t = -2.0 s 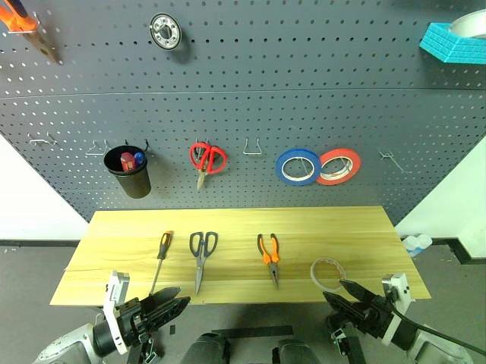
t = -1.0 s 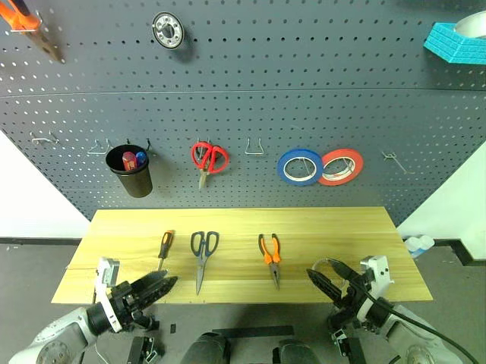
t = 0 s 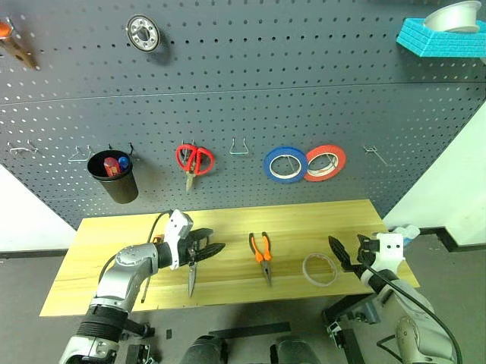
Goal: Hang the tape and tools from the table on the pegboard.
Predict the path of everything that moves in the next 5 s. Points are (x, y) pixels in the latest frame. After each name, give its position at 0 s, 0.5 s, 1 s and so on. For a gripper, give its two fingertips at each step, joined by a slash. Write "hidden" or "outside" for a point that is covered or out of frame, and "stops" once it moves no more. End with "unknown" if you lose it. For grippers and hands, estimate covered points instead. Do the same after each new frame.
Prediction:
white tape roll: (320, 269) (320, 269) (320, 269) (320, 267) (320, 264) (320, 264) (320, 264) (320, 264) hidden hidden (348, 243)
left gripper: (213, 231)/(226, 245) (220, 241)/(230, 259) (221, 242)/(231, 259) (226, 242)/(234, 260) (228, 242)/(236, 260) (230, 240)/(239, 259) (232, 238)/(241, 257) (232, 236)/(241, 256) (233, 234)/(242, 253) (233, 230)/(242, 250) (236, 221)/(244, 241)
right gripper: (329, 236)/(358, 234) (324, 237)/(354, 235) (314, 238)/(342, 234) (299, 259)/(323, 249) (288, 262)/(312, 251) (285, 262)/(308, 251) (286, 262)/(308, 251) (293, 261)/(307, 255) (305, 257)/(308, 255) (315, 253)/(318, 251) (334, 241)/(337, 239)

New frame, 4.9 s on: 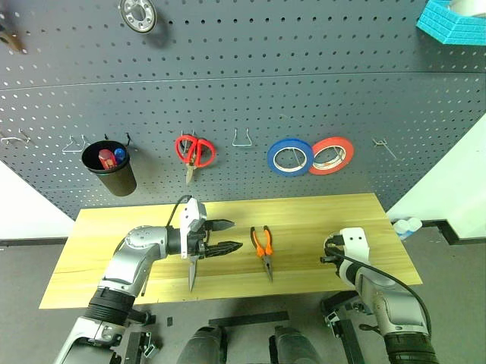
white tape roll: (342, 247) (371, 226) (387, 205) (404, 184) (403, 162) (388, 149) (383, 147) (390, 152) (392, 154) (382, 154) (375, 156)
left gripper: (235, 224)/(243, 244) (240, 209)/(248, 228) (242, 203)/(249, 221) (243, 197)/(250, 214) (244, 191)/(251, 208) (246, 182)/(254, 200) (247, 179)/(256, 197) (248, 179)/(256, 198) (248, 179)/(255, 197) (245, 176)/(255, 194) (243, 174)/(253, 193)
right gripper: (328, 245)/(332, 243) (356, 224)/(360, 222) (369, 203)/(373, 203) (381, 183)/(387, 183) (379, 163)/(384, 163) (365, 150)/(370, 150) (360, 148)/(366, 148) (367, 152)/(372, 152) (370, 154)/(375, 154) (361, 154)/(366, 154) (354, 157)/(361, 156)

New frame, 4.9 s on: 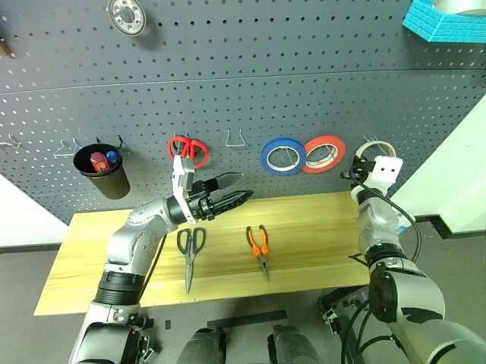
white tape roll: (375, 156) (373, 155) (371, 153) (369, 152) (372, 153) (378, 155) (384, 155) (386, 153) (388, 152) (390, 150) (393, 149)
left gripper: (244, 174)/(254, 192) (240, 178)/(250, 196) (237, 182)/(246, 199) (233, 187)/(242, 205) (222, 205)/(231, 223) (214, 225)/(224, 243) (211, 241)/(220, 258) (209, 247)/(219, 264) (209, 249)/(219, 266) stops
right gripper: (355, 156)/(361, 155) (351, 158)/(364, 158) (347, 161)/(368, 160) (343, 166)/(371, 166) (322, 191)/(352, 191) (292, 216)/(320, 212) (272, 228)/(298, 221) (258, 230)/(283, 221) (249, 237)/(274, 227) (246, 242)/(272, 231) (249, 240)/(274, 231)

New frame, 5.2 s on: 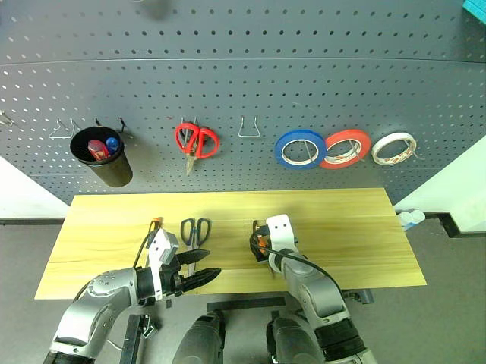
orange-handled pliers: (266, 244) (266, 243) (266, 243) (266, 243) (268, 243) (267, 243) (269, 241) (269, 240) (276, 244) (282, 247) (286, 233)
left gripper: (210, 253)/(222, 270) (210, 254)/(222, 271) (212, 256)/(224, 275) (211, 259)/(224, 277) (212, 255)/(225, 273) (212, 253)/(226, 271) (210, 256)/(224, 273) (211, 253)/(225, 271) (211, 249)/(224, 266) (210, 246)/(222, 263) (210, 238)/(222, 254)
right gripper: (250, 240)/(274, 231) (252, 242)/(275, 234) (256, 245)/(276, 238) (257, 246)/(276, 240) (260, 246)/(277, 240) (260, 247)/(276, 241) (267, 248)/(275, 243) (266, 247)/(275, 243) (272, 251)/(282, 246) (275, 254)/(288, 248) (277, 240)/(292, 233)

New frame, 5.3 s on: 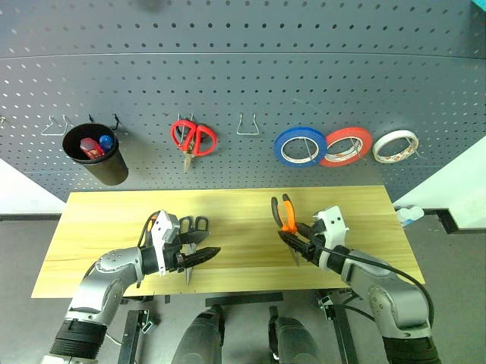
white tape roll: (395, 146) (393, 146) (384, 144) (380, 144) (377, 144) (375, 144) stops
orange-handled pliers: (288, 225) (282, 199) (262, 156) (251, 125) (243, 97) (240, 79) (246, 82) (245, 91) (242, 101) (238, 111) (237, 115)
left gripper: (210, 233)/(221, 249) (212, 226)/(222, 241) (214, 221)/(226, 237) (216, 221)/(228, 237) (217, 222)/(229, 238) (218, 223)/(230, 239) (217, 227)/(229, 243) stops
right gripper: (278, 232)/(295, 224) (273, 208)/(290, 198) (252, 167)/(270, 158) (239, 135)/(259, 127) (230, 107)/(251, 99) (226, 86)/(248, 79) (231, 86)/(253, 82) (230, 95)/(252, 91) (228, 105)/(249, 102) (224, 115)/(246, 111) (222, 121)/(247, 115)

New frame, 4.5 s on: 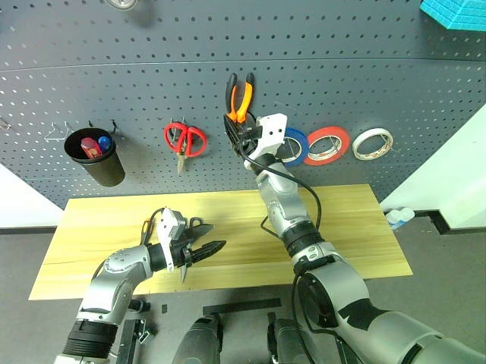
white tape roll: (373, 144) (372, 144) (371, 145) (371, 145) (371, 145) (372, 145) (371, 145) (379, 148) (390, 152) (399, 156) hidden
orange-handled pliers: (238, 111) (237, 115) (236, 119) (235, 122) (235, 122) (236, 123) (235, 122) (242, 123) (251, 124) (260, 126) (260, 127)
left gripper: (214, 226)/(226, 242) (214, 225)/(227, 241) (215, 225)/(227, 240) (215, 224)/(227, 240) (215, 226)/(227, 242) (211, 236)/(222, 252) (203, 234)/(214, 249) (185, 227)/(199, 238) (164, 219)/(182, 226) (160, 223)/(181, 226) (174, 224)/(199, 226)
right gripper: (224, 115)/(246, 111) (222, 121)/(247, 115) (221, 127)/(249, 119) (219, 134)/(251, 124) (232, 142)/(263, 133) (258, 142)/(288, 131) (282, 150)/(307, 136) (289, 169)/(307, 150) (292, 191)/(301, 165) (295, 183)/(302, 155) (298, 175)/(306, 143)

